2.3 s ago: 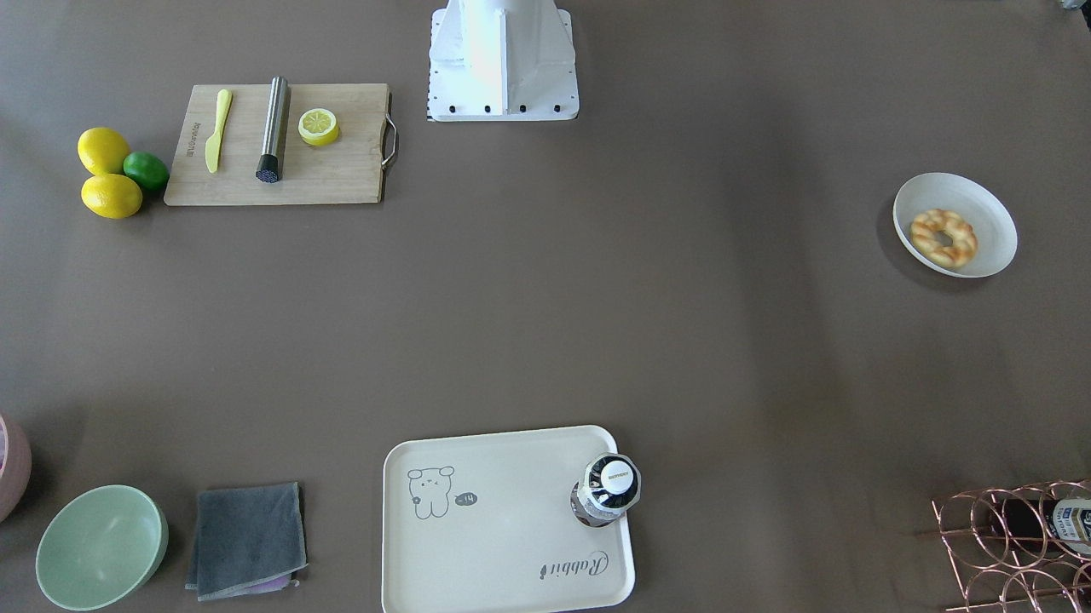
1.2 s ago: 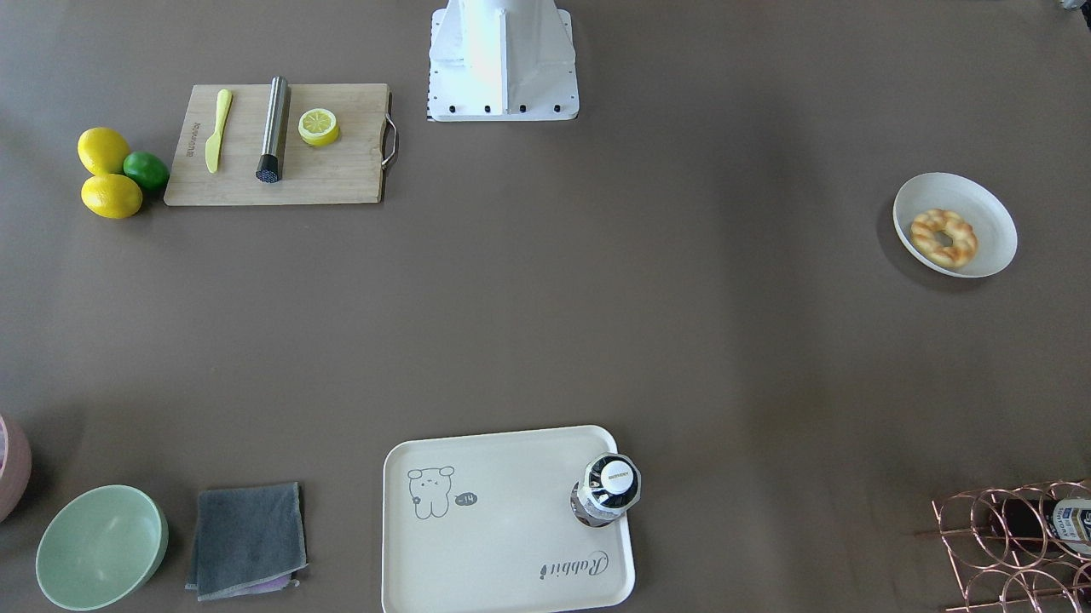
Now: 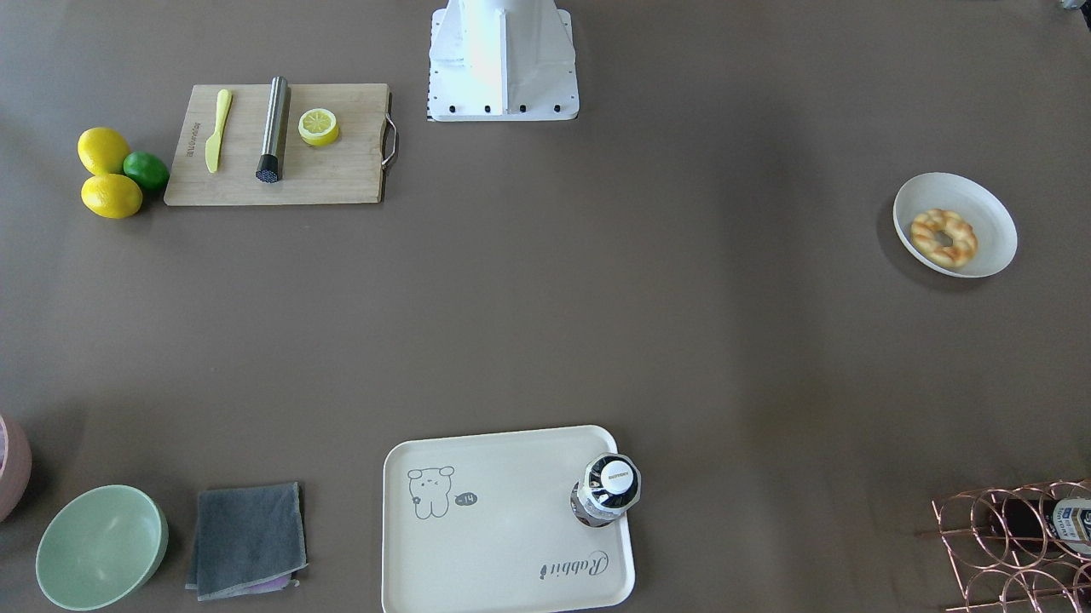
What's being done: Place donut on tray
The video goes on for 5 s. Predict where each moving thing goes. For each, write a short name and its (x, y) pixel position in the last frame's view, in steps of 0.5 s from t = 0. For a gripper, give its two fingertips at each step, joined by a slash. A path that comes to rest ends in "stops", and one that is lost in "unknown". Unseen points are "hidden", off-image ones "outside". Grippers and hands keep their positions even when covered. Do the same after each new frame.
white plate: (955, 225) (955, 225) (955, 225) (955, 225) (955, 225) (955, 225) (955, 225) (953, 225) (949, 227) (929, 232) (857, 251)
golden twisted donut: (943, 237) (943, 237) (943, 237) (943, 237) (943, 237) (943, 237) (943, 237) (941, 237) (937, 239) (918, 245) (851, 266)
robot's left gripper: outside outside outside outside/(1075, 215) (1073, 222)/(1028, 211) (1046, 226)/(1009, 216) (1032, 233)/(1003, 225) (1025, 237)/(1003, 231) (1013, 235)/(1012, 234) (1000, 241)/(999, 240) (964, 265)/(964, 265)
robot's right gripper: outside outside outside outside (27, 279)/outside (31, 280)/outside (30, 282)/outside (27, 284)/outside (27, 284)/outside (34, 291)/outside (119, 305)/(46, 316)

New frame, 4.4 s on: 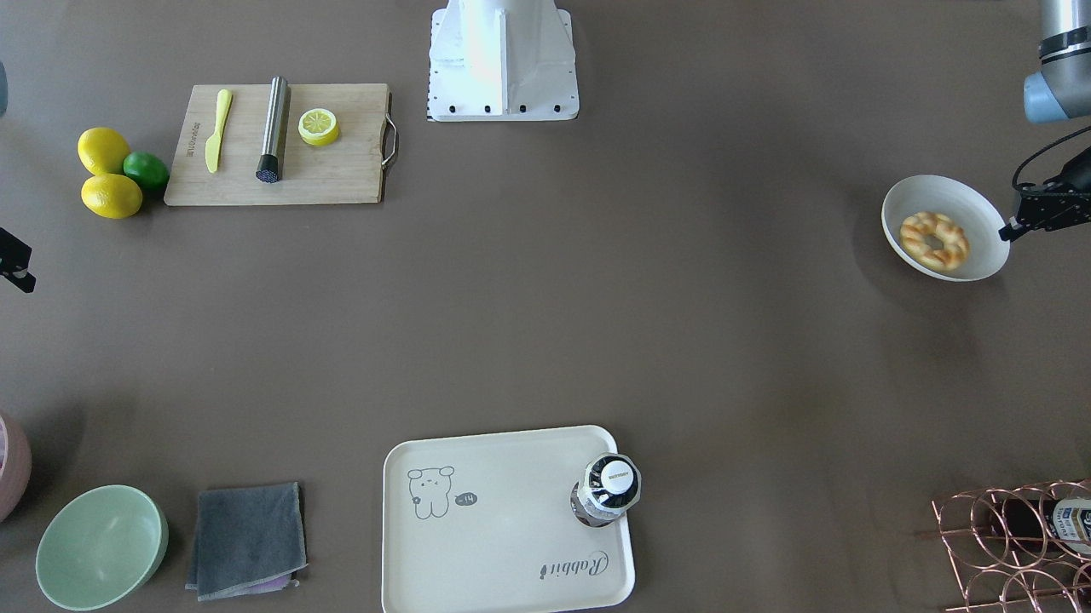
white plate: (946, 228) (874, 247) (802, 265) (706, 259) (594, 237) (482, 215) (422, 201) stops
golden twisted donut: (934, 240) (866, 261) (799, 281) (707, 276) (599, 255) (491, 233) (434, 219) (429, 218) stops
robot's left gripper: (1005, 238)/(1004, 237) (979, 260)/(978, 260) (885, 275)/(885, 274) (754, 255)/(753, 255) (604, 210)/(603, 210) (535, 197)/(534, 197) (495, 185)/(494, 185) stops
robot's right gripper: (30, 288)/outside (91, 304)/(17, 316) (210, 299)/(144, 307) (268, 273)/(205, 280) (326, 235)/(265, 247) (367, 210)/(307, 222) (369, 206)/(310, 218) (365, 206)/(317, 215) (361, 201)/(322, 206) (353, 203)/(332, 205) (346, 203)/(344, 203)

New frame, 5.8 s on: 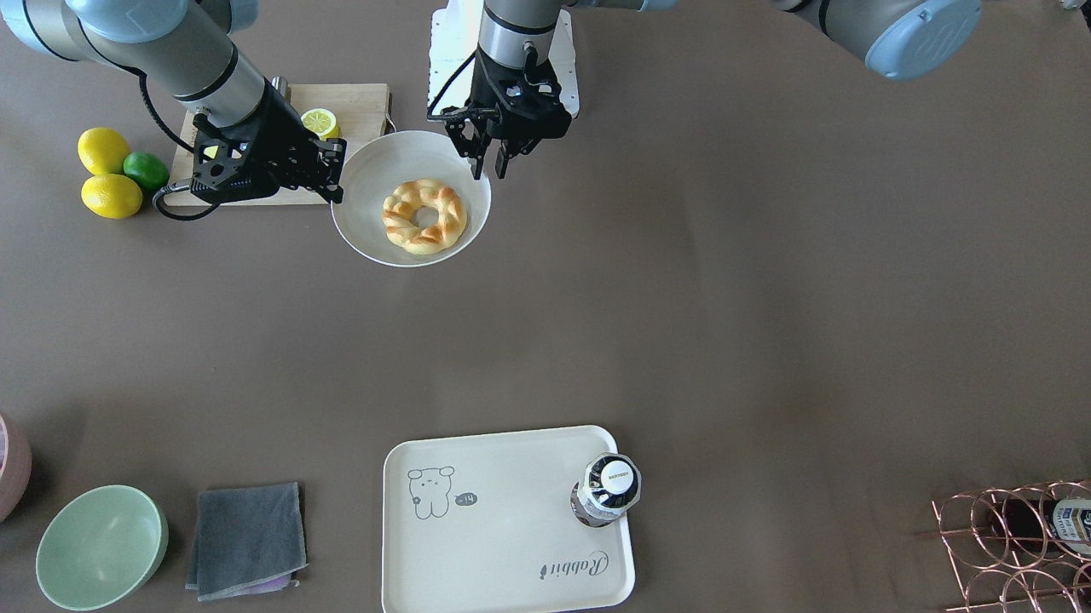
white plate: (411, 199) (409, 238) (410, 322) (413, 403) (447, 457) (480, 511) (492, 529) stops
golden twisted donut: (425, 216) (422, 256) (422, 340) (424, 421) (456, 476) (488, 530) (498, 547) stops
robot's left gripper: (494, 175)/(482, 176) (546, 158)/(483, 154) (633, 167)/(568, 160) (771, 194)/(703, 185) (918, 200)/(845, 188) (954, 200)/(880, 185) (963, 202)/(888, 188) (1043, 228)/(963, 213) outside outside outside
robot's right gripper: (340, 199)/(338, 199) (338, 203)/(337, 203) (326, 263)/(324, 263) (339, 380)/(337, 380) (380, 460)/(378, 459) (418, 493)/(416, 492) (438, 502)/(407, 491) (329, 463)/(259, 450) (89, 384)/(9, 384) outside outside

